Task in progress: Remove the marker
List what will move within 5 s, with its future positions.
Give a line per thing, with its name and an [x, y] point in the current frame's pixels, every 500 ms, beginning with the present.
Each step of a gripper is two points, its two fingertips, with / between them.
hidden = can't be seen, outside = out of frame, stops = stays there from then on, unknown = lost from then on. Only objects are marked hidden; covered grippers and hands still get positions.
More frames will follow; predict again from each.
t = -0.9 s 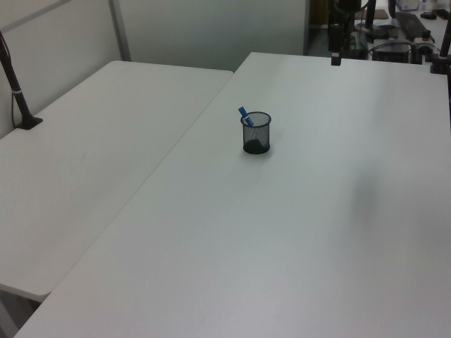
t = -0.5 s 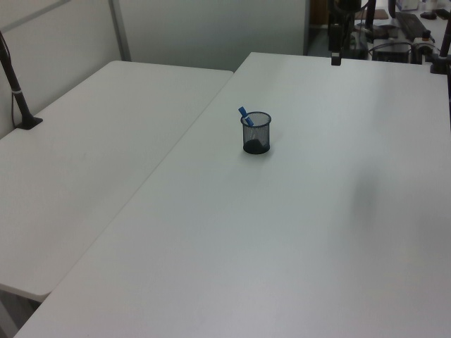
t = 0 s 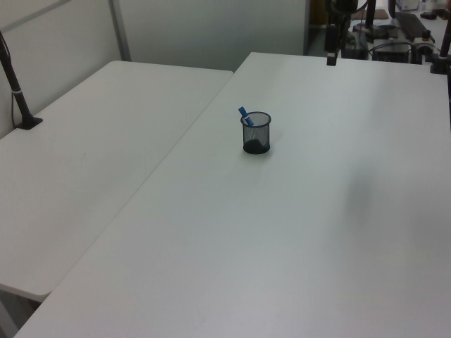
blue and white marker: [253, 128] [253, 128] [253, 128] [253, 128] [253, 128] [250, 120] [259, 103] [260, 138] [259, 172] [259, 176] [259, 175]
gripper: [341, 49]/[332, 64] [299, 59]/[288, 73] [269, 76]/[256, 87] [254, 100]/[242, 110] [247, 111]/[240, 116] [241, 106]/[238, 108] [248, 70]/[245, 73] [242, 120]/[240, 124] [247, 156]/[244, 162] [250, 128]/[240, 146] [297, 84]/[288, 104]

